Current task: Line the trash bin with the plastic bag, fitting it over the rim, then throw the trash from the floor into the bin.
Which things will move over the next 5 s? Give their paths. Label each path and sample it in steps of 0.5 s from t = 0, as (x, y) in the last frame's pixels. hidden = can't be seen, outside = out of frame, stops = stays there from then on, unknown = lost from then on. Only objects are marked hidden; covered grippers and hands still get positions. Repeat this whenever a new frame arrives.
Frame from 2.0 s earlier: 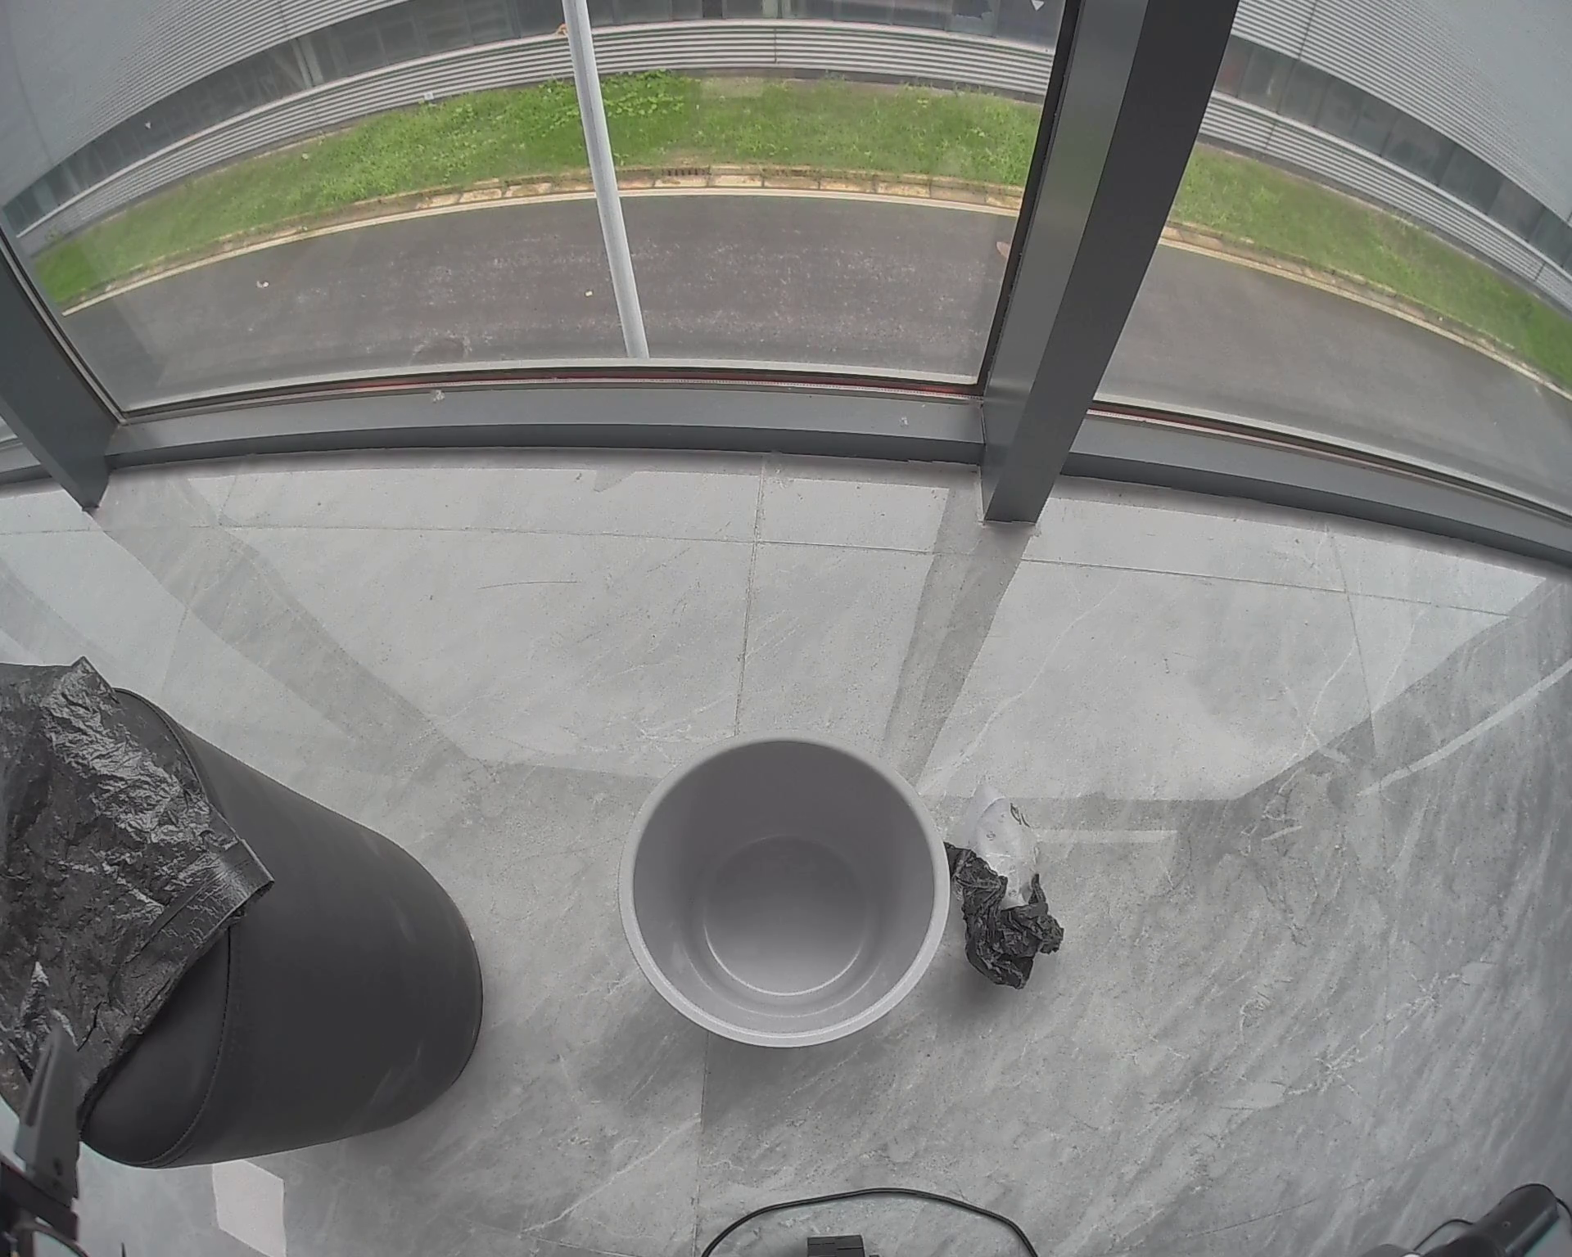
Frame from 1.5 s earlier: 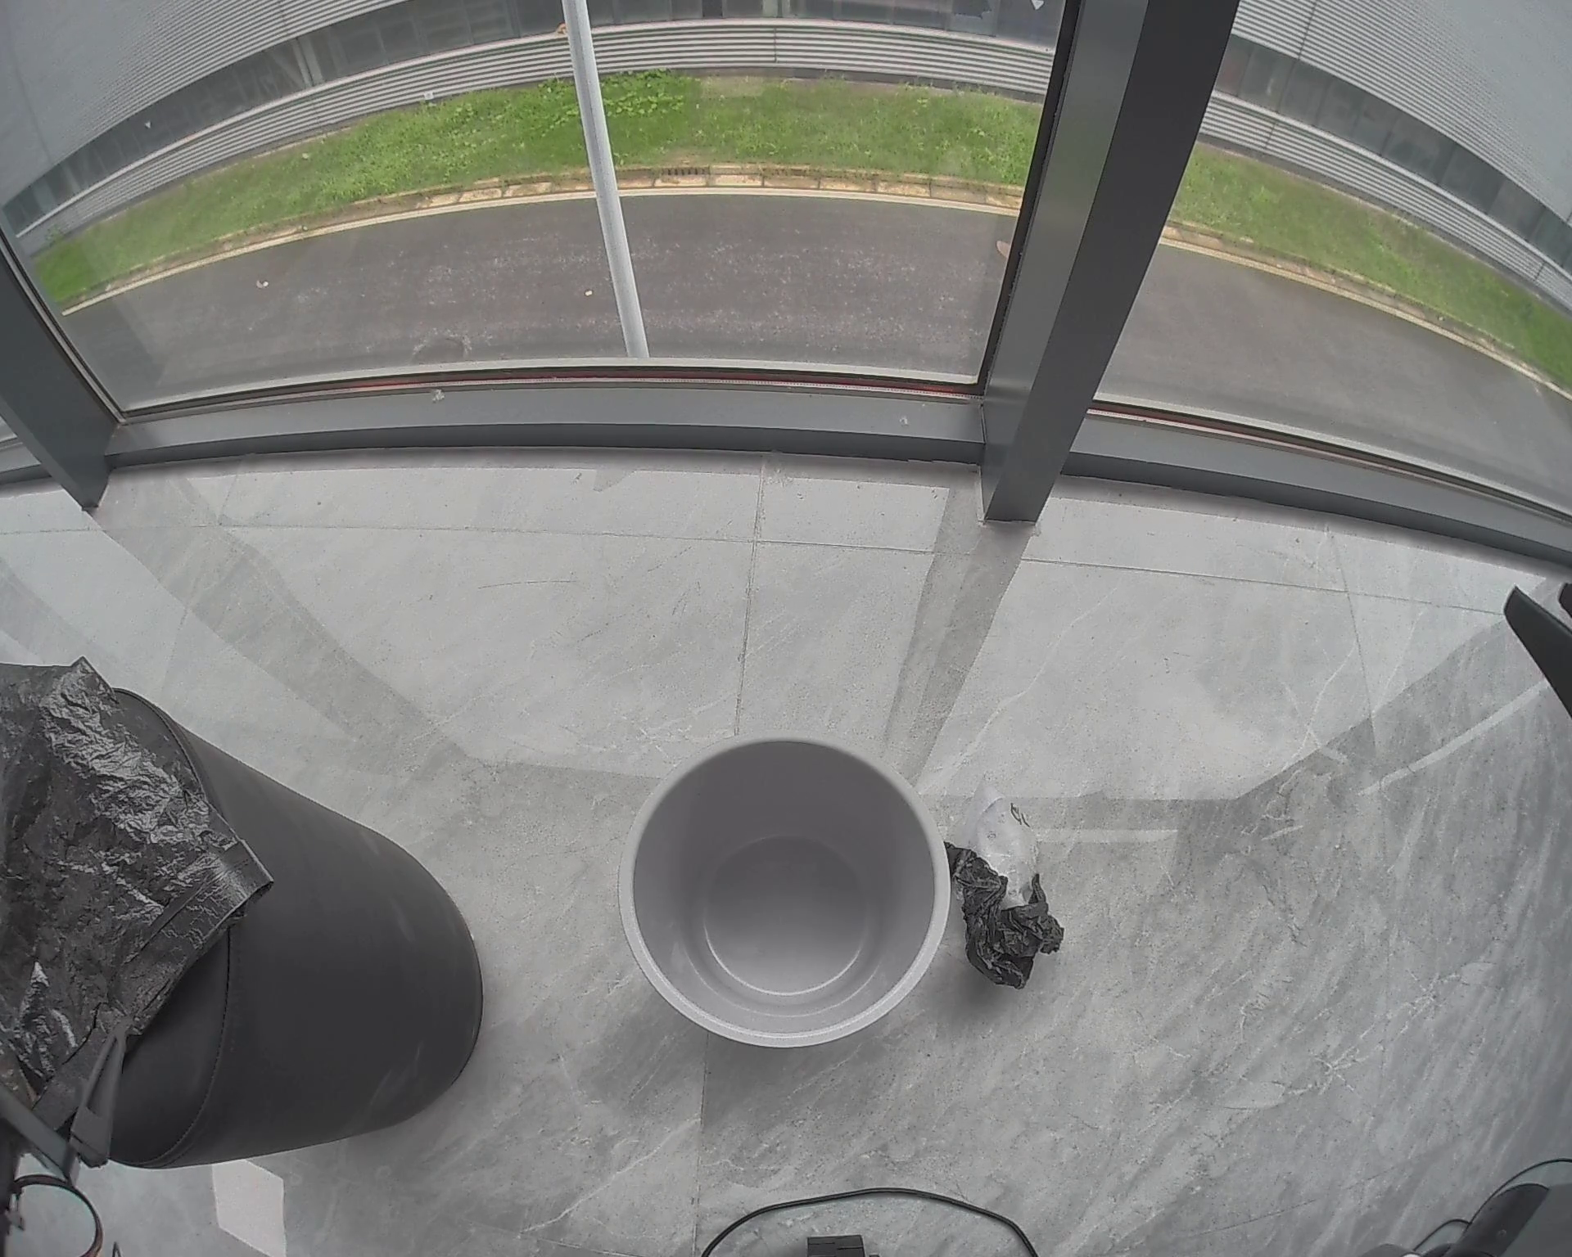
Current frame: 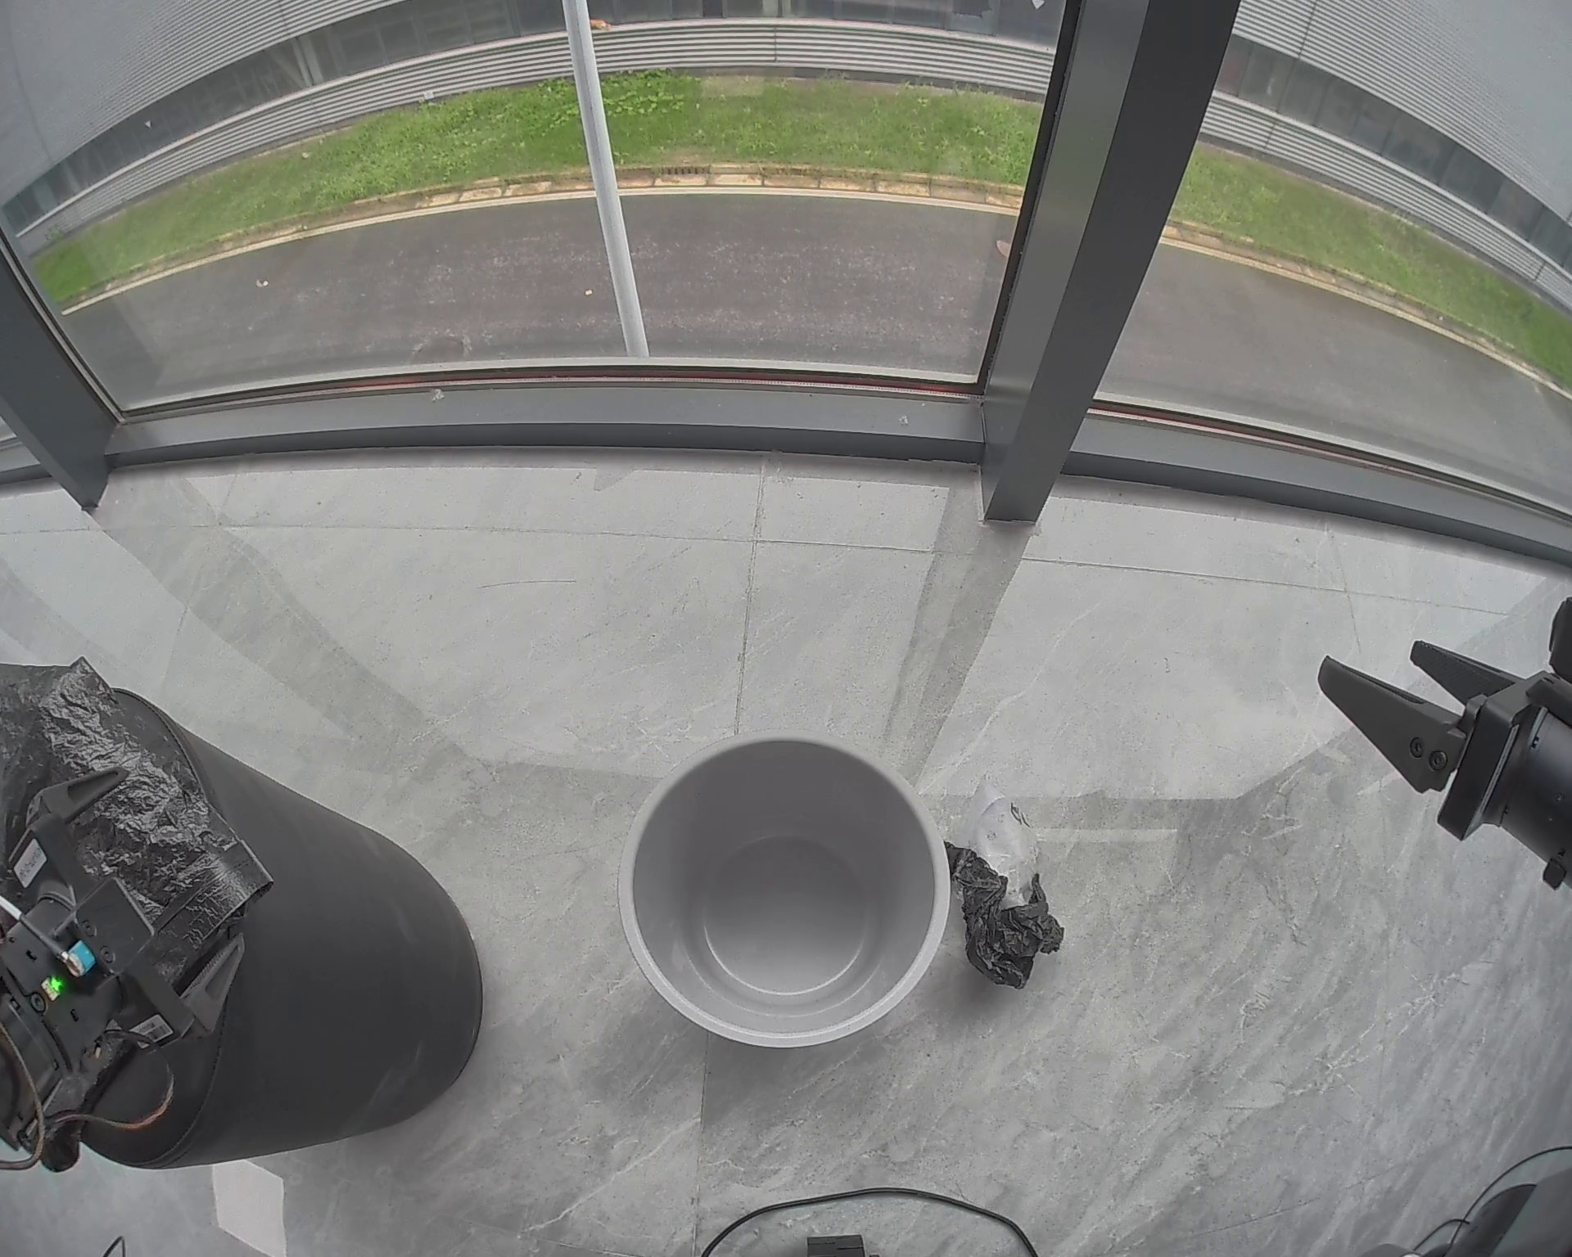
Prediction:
black plastic bag: (103, 879) (103, 879) (103, 879) (95, 876) (89, 868) (151, 835) (381, 693) (579, 532) (564, 523) (533, 513) (450, 503)
robot's left gripper: (157, 876) (173, 809) (170, 809) (166, 787) (168, 769) (228, 614) (381, 367) (442, 295) (468, 241) (408, 213) (308, 180)
robot's right gripper: (1417, 679) (1414, 686) (1415, 688) (1413, 695) (1414, 695) (1383, 659) (1117, 634) (923, 813) (820, 848) (784, 910) (784, 894)

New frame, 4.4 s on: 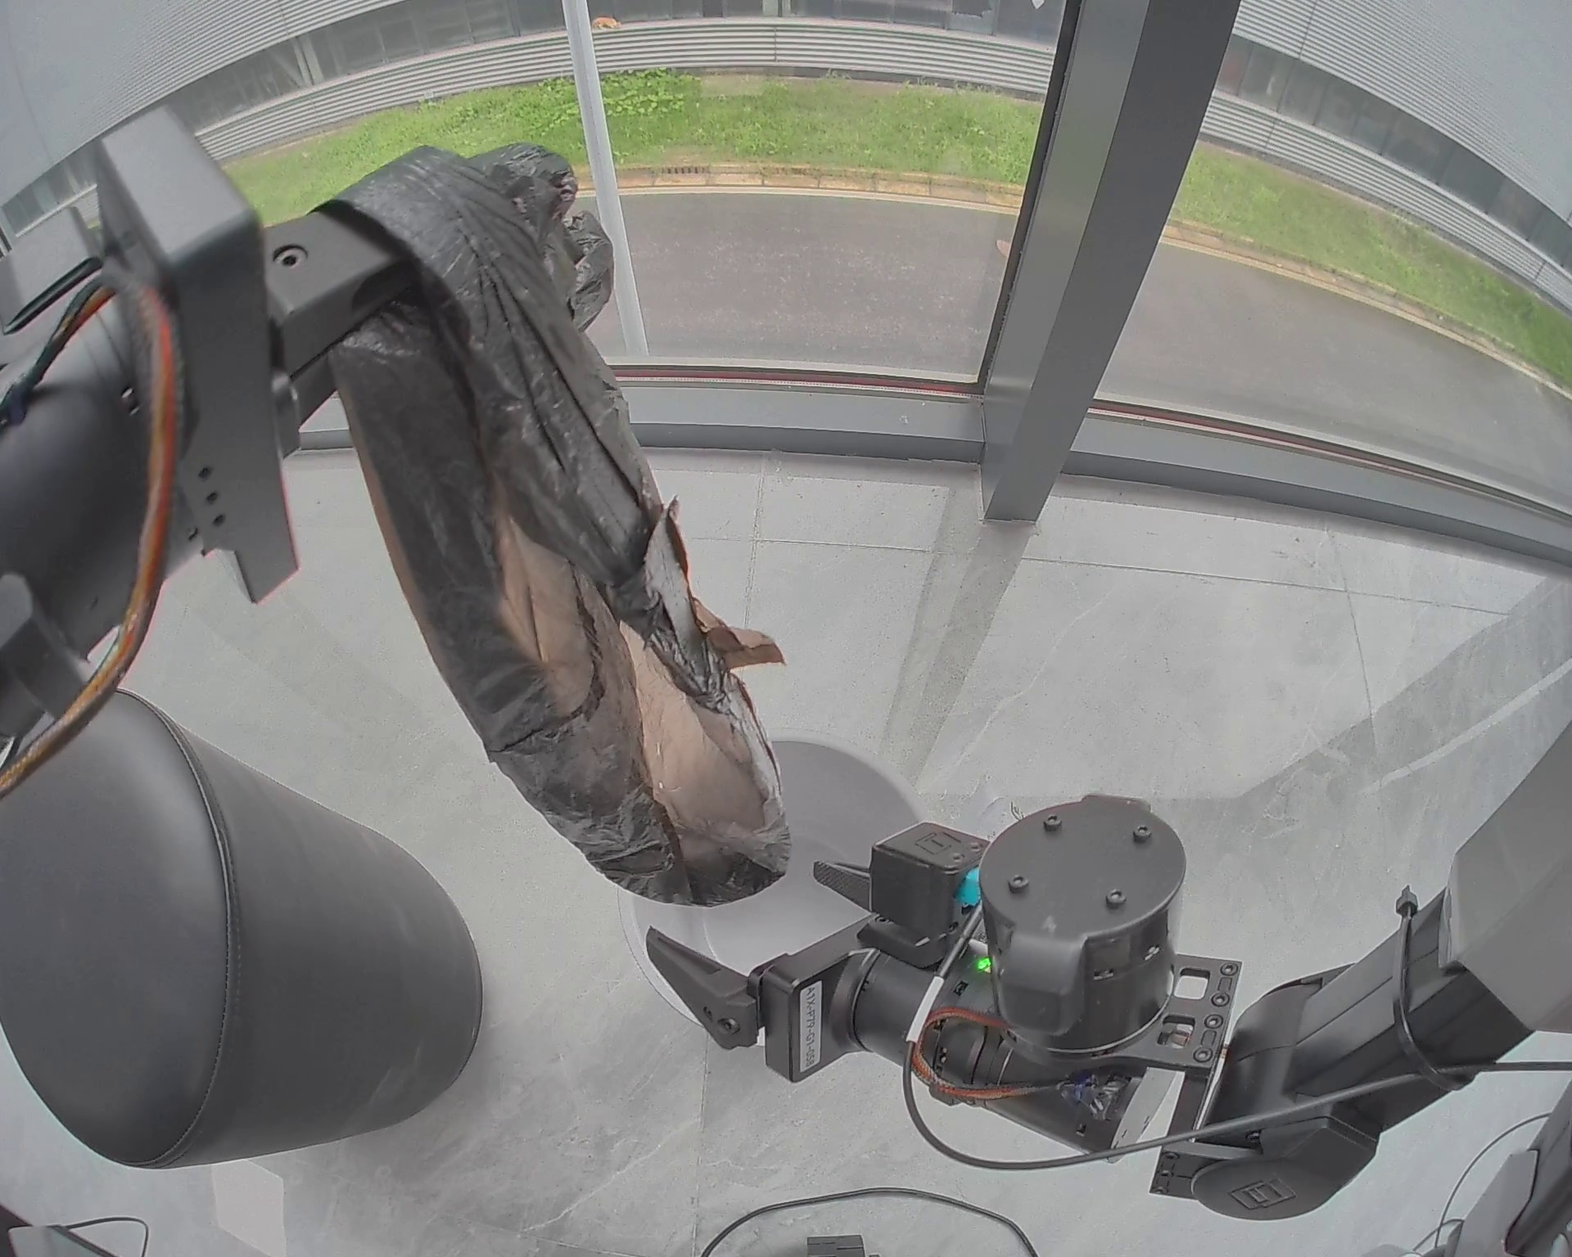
black plastic bag: (553, 516) (454, 503) (432, 503) (479, 528) (536, 585) (594, 642) (651, 700) (705, 776) (759, 853) (790, 903) (788, 913)
robot's left gripper: (434, 222) (323, 186) (317, 204) (348, 234) (347, 261) (360, 315) (449, 610) (611, 1070) (625, 943) (637, 807) (677, 868)
robot's right gripper: (774, 919) (790, 902) (776, 873) (720, 858) (713, 858) (760, 857) (942, 904) (1015, 924) (1005, 978) (1055, 1054) (1078, 1010)

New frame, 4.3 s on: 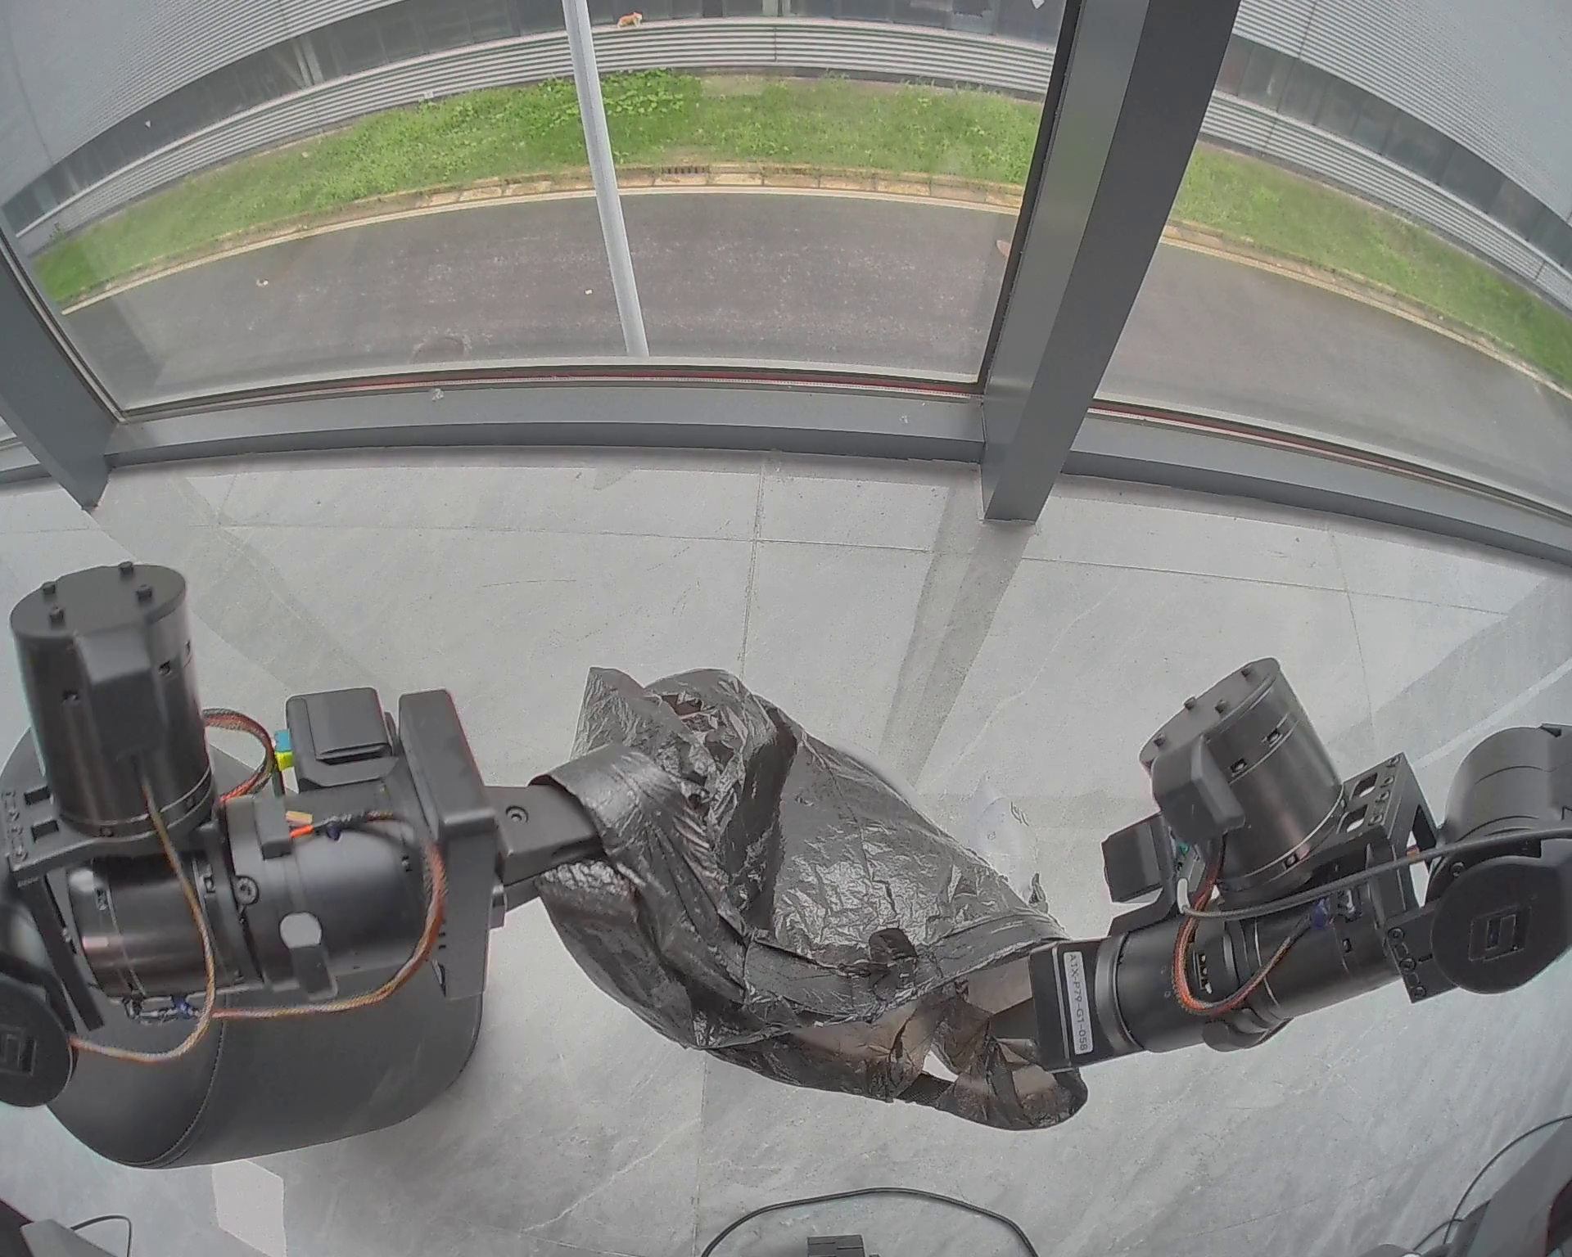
black plastic bag: (791, 899) (789, 909) (787, 919) (781, 923) (782, 921) (783, 918) (783, 948) (774, 943) (768, 930) (774, 920) (772, 912)
robot's left gripper: (621, 824) (642, 862) (714, 890) (638, 841) (649, 811) (658, 826) (653, 883) (641, 890) (612, 867) (615, 849) (599, 834)
robot's right gripper: (1033, 1019) (1090, 1028) (995, 953) (934, 888) (918, 874) (922, 905) (917, 960) (912, 953) (941, 918) (967, 903) (981, 873)

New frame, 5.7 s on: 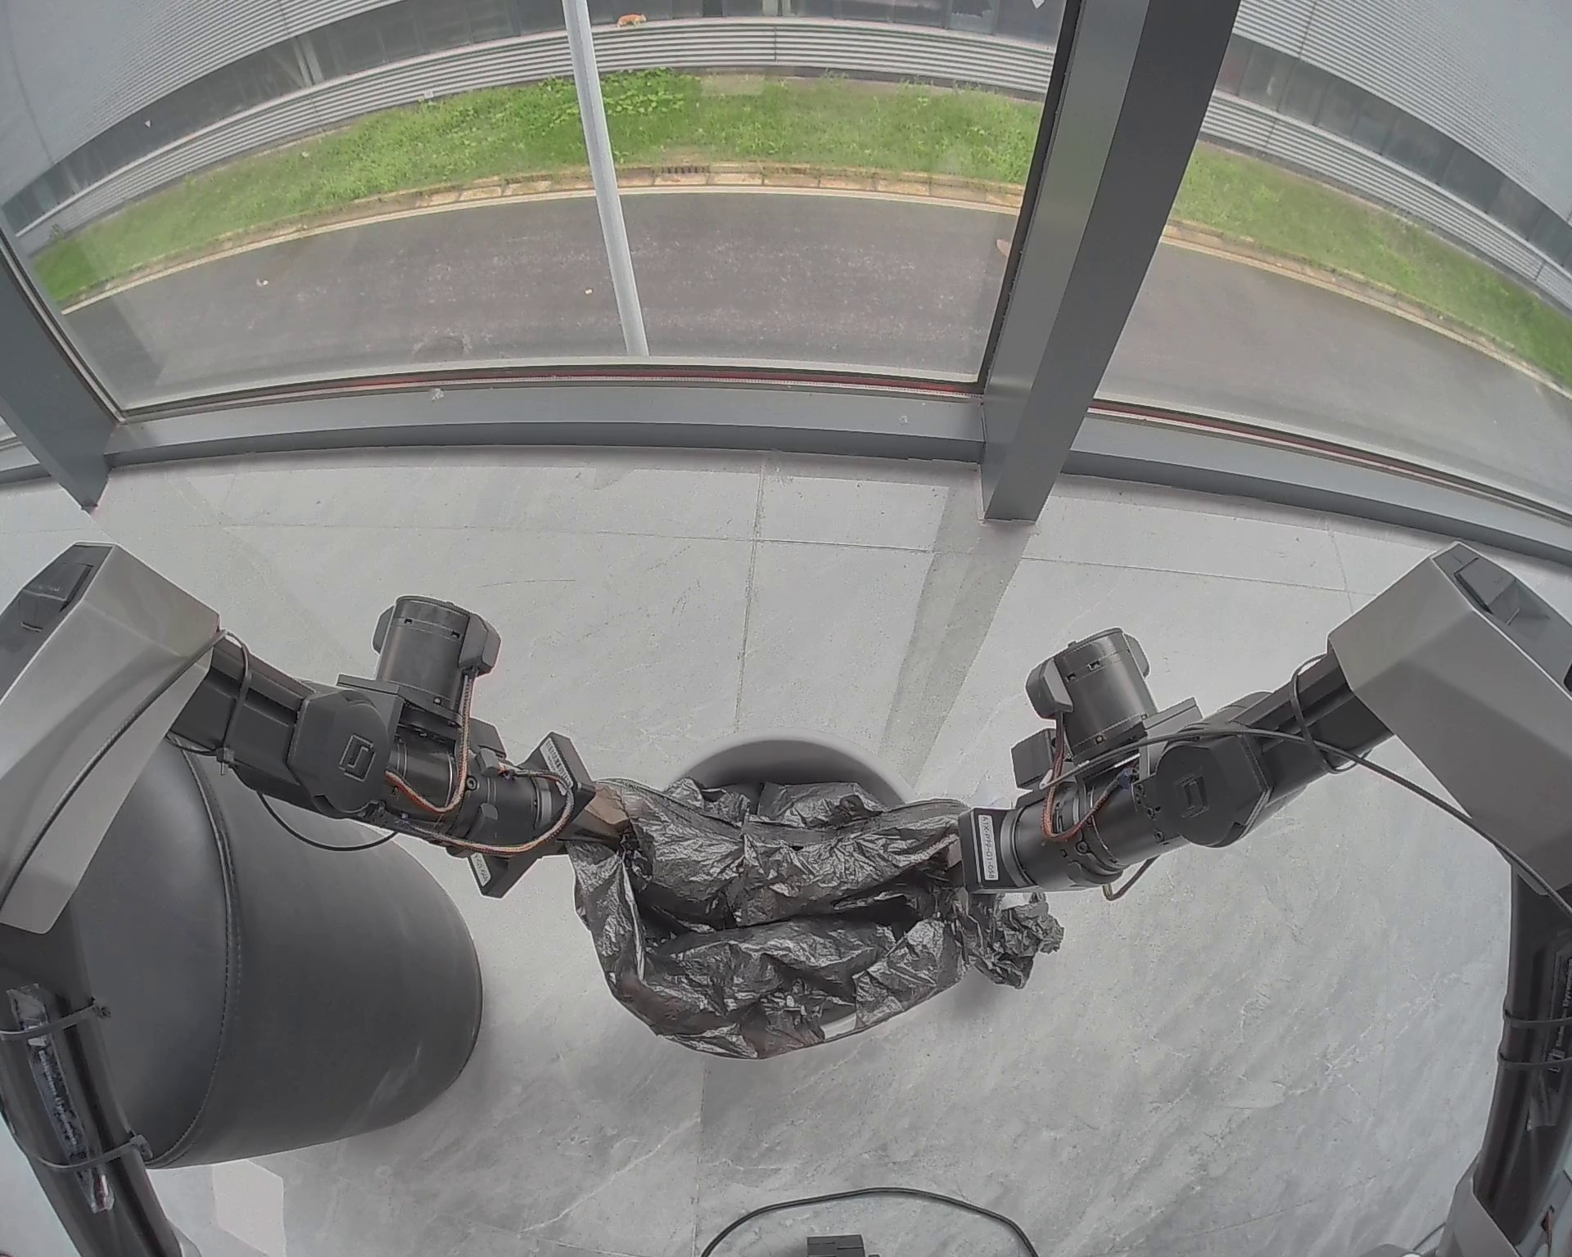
black plastic bag: (769, 911) (769, 908) (774, 908) (776, 908) (776, 907) (776, 906) (775, 905) (771, 903) (769, 901) (772, 885) (773, 872)
robot's left gripper: (597, 832) (599, 827) (600, 822) (611, 812) (619, 806) (621, 805) (620, 805) (621, 806) (620, 807) (613, 807) (616, 787)
robot's right gripper: (973, 871) (988, 844) (980, 785) (852, 733) (806, 768) (795, 803) (795, 818) (795, 830) (794, 828) (825, 756) (839, 707)

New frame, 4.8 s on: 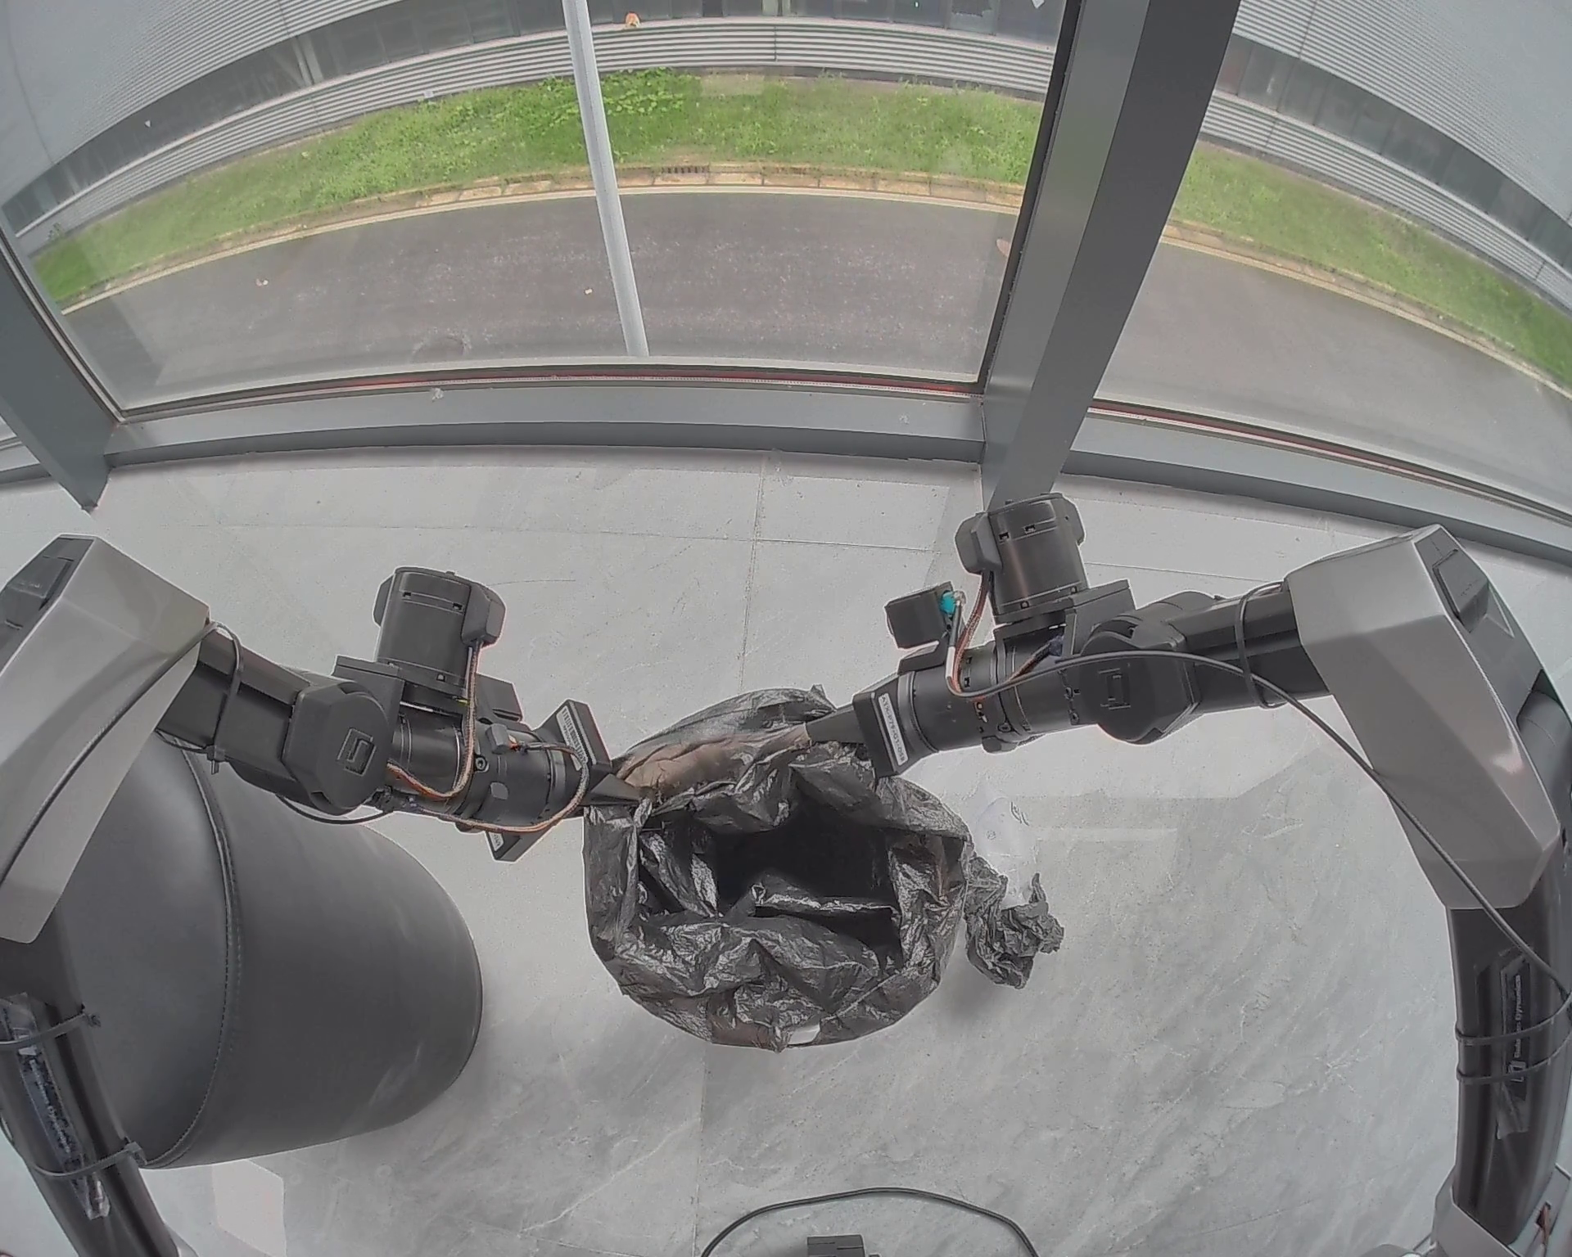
robot's left gripper: (614, 794) (612, 787) (595, 769) (599, 780) (583, 815) (577, 848) (580, 888) (629, 939) (589, 937) (554, 965) (529, 965)
robot's right gripper: (841, 722) (832, 707) (850, 701) (853, 699) (869, 678) (942, 645) (1046, 564) (1163, 474) stops

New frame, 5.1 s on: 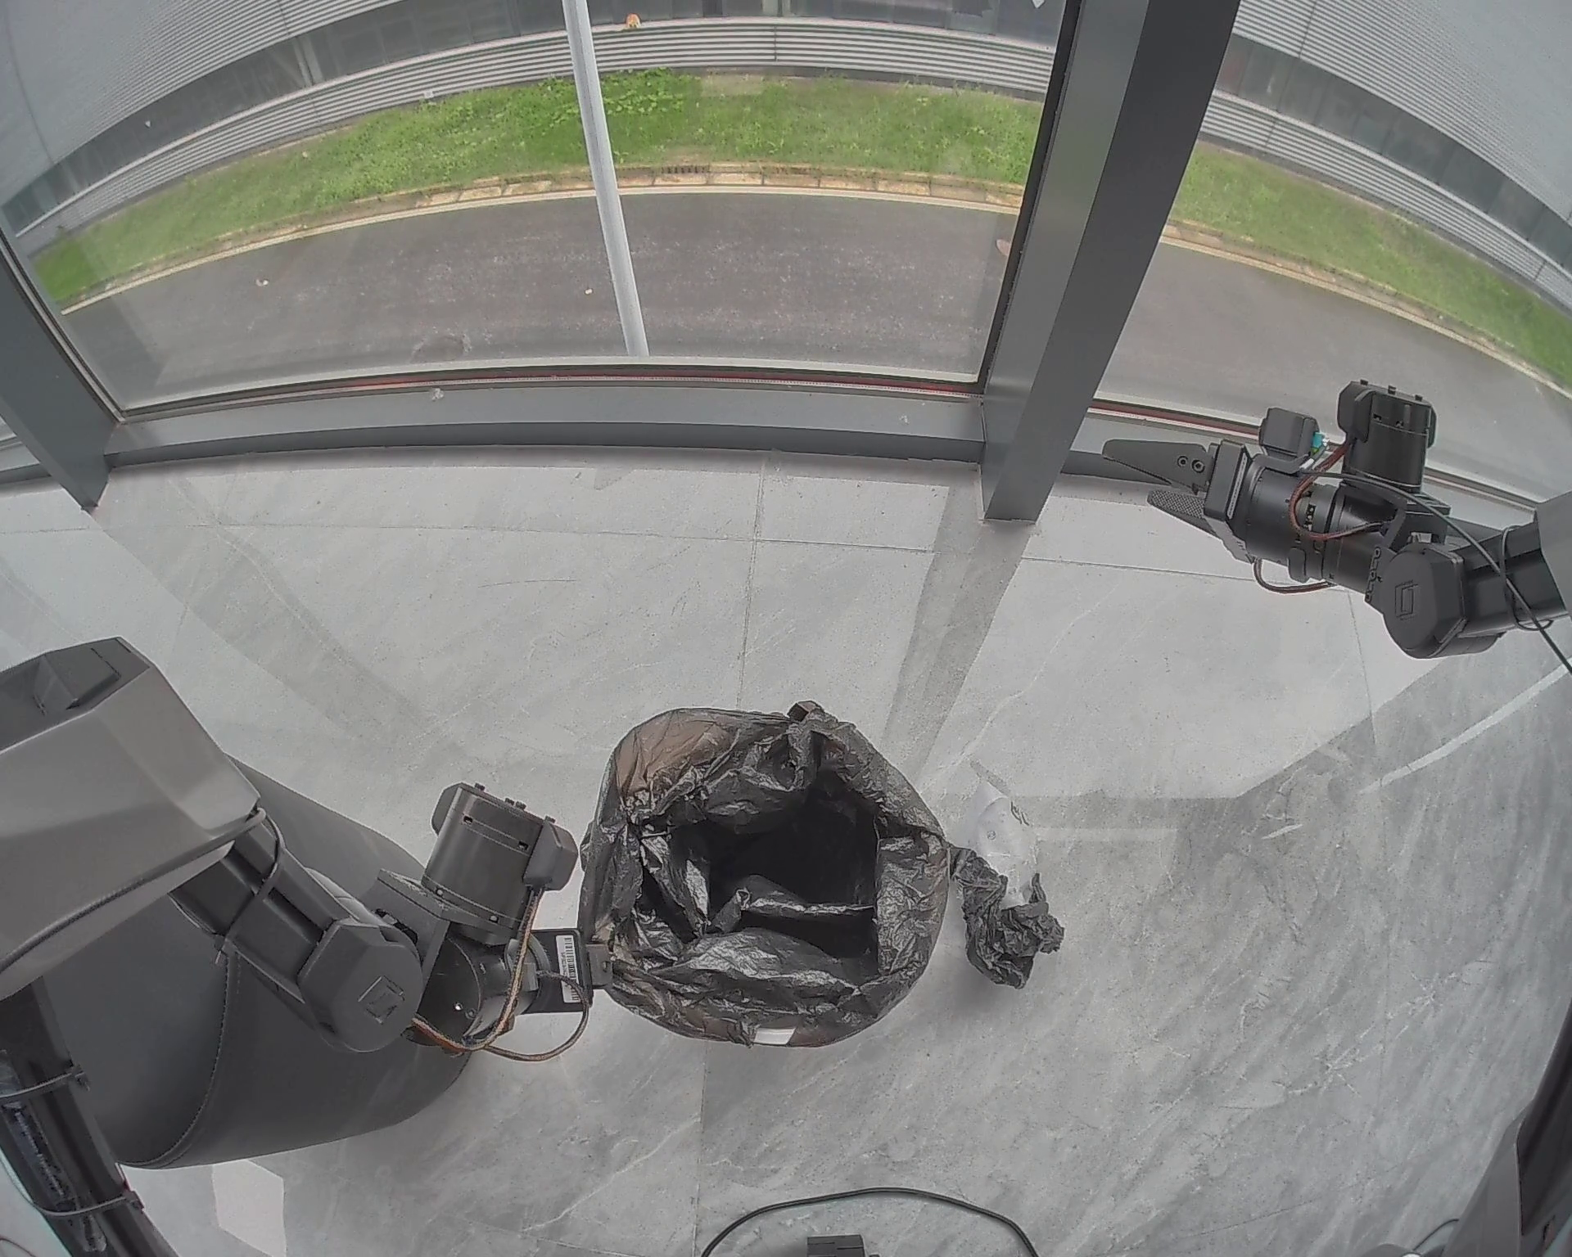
robot's left gripper: (532, 965) (558, 969) (573, 977) (571, 969) (533, 958) (540, 925) (585, 816) (592, 793) (565, 779) (566, 810) (575, 834)
robot's right gripper: (1161, 486) (1160, 491) (1157, 489) (1156, 492) (1156, 491) (1155, 493) (1151, 502) (1148, 507) stops

